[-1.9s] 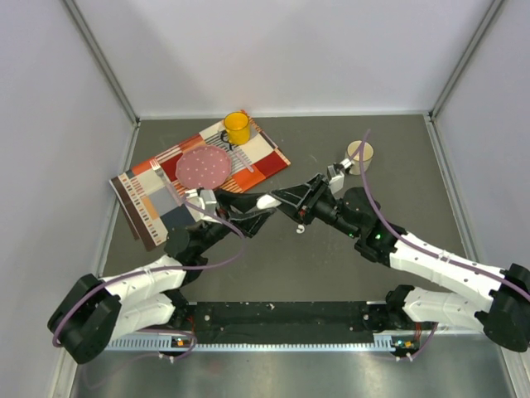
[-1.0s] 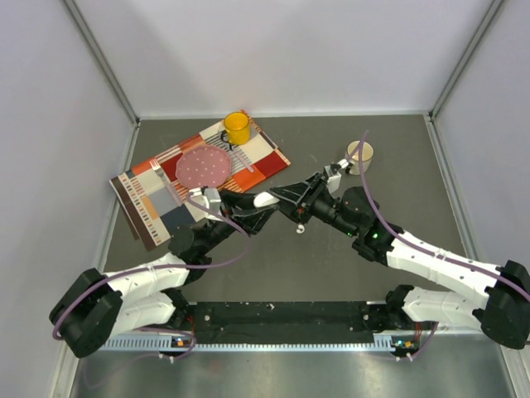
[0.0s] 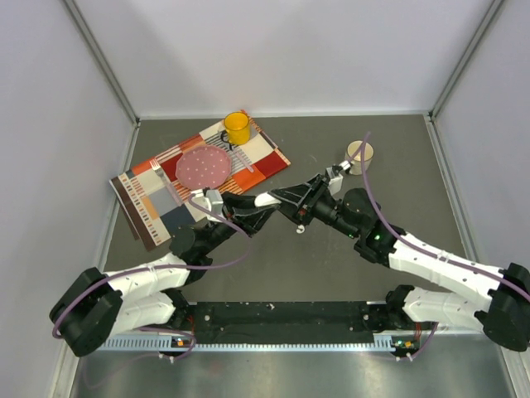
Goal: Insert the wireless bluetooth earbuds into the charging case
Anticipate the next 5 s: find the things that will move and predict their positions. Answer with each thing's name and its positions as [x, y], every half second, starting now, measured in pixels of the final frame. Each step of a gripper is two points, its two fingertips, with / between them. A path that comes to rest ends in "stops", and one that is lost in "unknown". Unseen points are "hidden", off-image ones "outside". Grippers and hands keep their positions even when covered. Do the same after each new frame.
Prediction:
white charging case: [267, 200] [263, 200] [265, 206] [264, 205] [262, 208] [263, 212] [261, 217] [251, 225] [243, 227] stops
robot's left gripper: [274, 196]/[278, 202] [270, 196]/[274, 203] [271, 202]/[275, 210] [272, 202]/[276, 210] [269, 206]/[272, 213] [270, 208]/[273, 216] [270, 216]/[272, 224] [259, 225]/[261, 234] [250, 226]/[253, 234] stops
robot's right gripper: [270, 193]/[271, 200] [276, 190]/[281, 202] [273, 194]/[281, 201] [271, 203]/[283, 204] [275, 208]/[289, 195] [269, 213]/[284, 198] [268, 202]/[285, 190] [287, 175]/[308, 171] [300, 193]/[316, 194] [314, 224]/[321, 226] [307, 229]/[313, 232]

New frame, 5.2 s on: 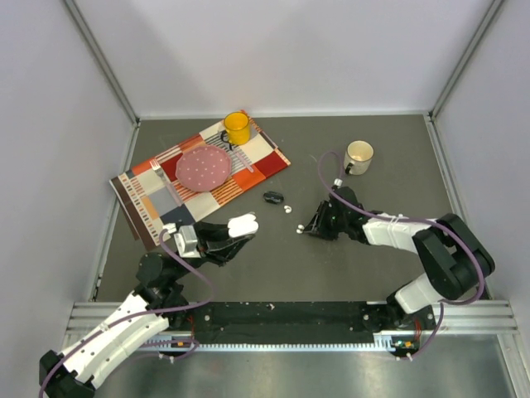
white charging case: [243, 226] [243, 226] [244, 226] [244, 226] [244, 226] [243, 226] [243, 226] [242, 227] [244, 230] [251, 235] [254, 239]
white earbud: [301, 229] [300, 229] [299, 229] [298, 228] [293, 221] [288, 213] [283, 206] [291, 218] [287, 226] [275, 239] [269, 245]
robot's left gripper: [250, 225]/[253, 233] [250, 225]/[253, 233] [250, 225]/[254, 233] [250, 225]/[254, 233] [251, 226]/[254, 233] [251, 226]/[254, 233] [249, 226]/[253, 233] [248, 226]/[252, 234] [250, 229]/[253, 237] [257, 235]/[259, 243] [259, 240]/[261, 249]
robot's right gripper: [305, 230]/[310, 233] [302, 228]/[306, 230] [301, 227]/[304, 229] [300, 228]/[302, 229] [299, 227]/[300, 228] [298, 225]/[298, 225] [285, 205]/[286, 204] [296, 218]/[296, 218] [290, 224]/[290, 224] [278, 237]/[278, 237] [272, 244]/[272, 244]

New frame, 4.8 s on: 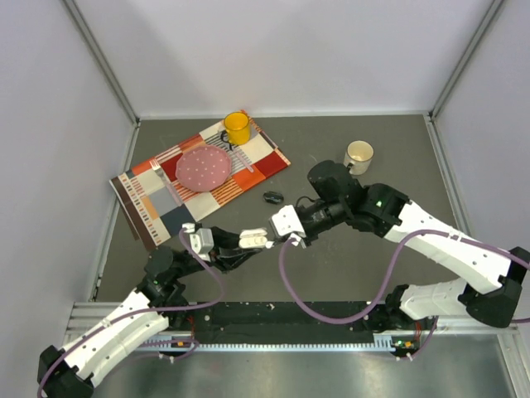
white earbud: [270, 245] [267, 246] [264, 245] hidden hidden hidden hidden [258, 238] stops
robot's right gripper: [273, 242]/[273, 242] [270, 244]/[269, 244] [268, 243]/[267, 243] [265, 243]/[265, 242] [263, 240]/[263, 240] [263, 246]/[260, 236] [269, 243]/[265, 228] [272, 221]/[279, 190] [317, 154]/[341, 149] [304, 180]/[318, 188] [300, 197]/[311, 203]

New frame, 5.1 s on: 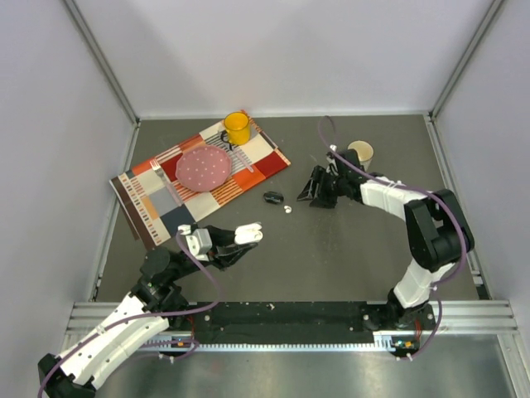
robot's right gripper: [298, 199]/[309, 204] [296, 204]/[306, 207] [286, 194]/[306, 200] [291, 184]/[315, 188] [290, 202]/[304, 206] [290, 207]/[300, 211] [290, 208]/[297, 210] [288, 207]/[293, 209] [287, 209]/[290, 210] stops

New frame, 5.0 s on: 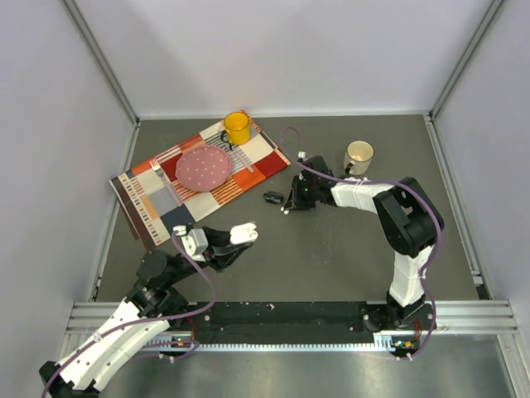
white charging case: [243, 233] [243, 233] [243, 233] [243, 233] [243, 234] [243, 233] [245, 220] [245, 235] [237, 242] [237, 243] [247, 242]
white earbud: [252, 235] [252, 235] [252, 235] [252, 235] [252, 236] [252, 236] [254, 222] [254, 237] [246, 243] [247, 244] hidden
white earbud: [285, 211] [281, 215] [282, 216] [290, 218] [287, 200] [291, 182] [280, 182] [292, 231] [273, 249] hidden hidden
robot's left gripper: [248, 234]/[252, 241] [248, 234]/[252, 241] [248, 234]/[252, 241] [248, 234]/[252, 241] [248, 235]/[252, 242] [248, 234]/[252, 241] [250, 221]/[254, 229] [251, 232]/[254, 240] [244, 238]/[247, 248] [246, 241]/[249, 249] [255, 241]/[258, 250]
robot's right gripper: [286, 209]/[287, 209] [282, 211]/[282, 211] [282, 213]/[282, 213] [290, 214]/[290, 214] [289, 198]/[289, 198] [293, 181]/[293, 181] [281, 175]/[281, 174] [297, 230]/[297, 230] [272, 249]/[272, 249] [255, 248]/[255, 248] [255, 249]/[255, 249]

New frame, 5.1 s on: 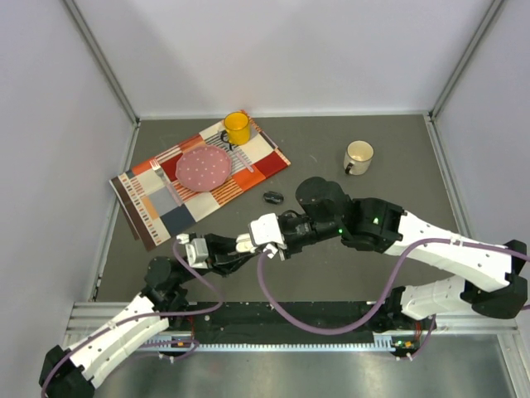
robot's right gripper: [255, 248]/[255, 247] [252, 234]/[252, 234] [250, 246]/[250, 246] [253, 247]/[252, 247] [251, 247]/[251, 247] [248, 247]/[248, 247] [244, 242]/[244, 241] [242, 245]/[242, 244] [242, 245]/[241, 241] [247, 243]/[247, 240] [240, 242]/[240, 241]

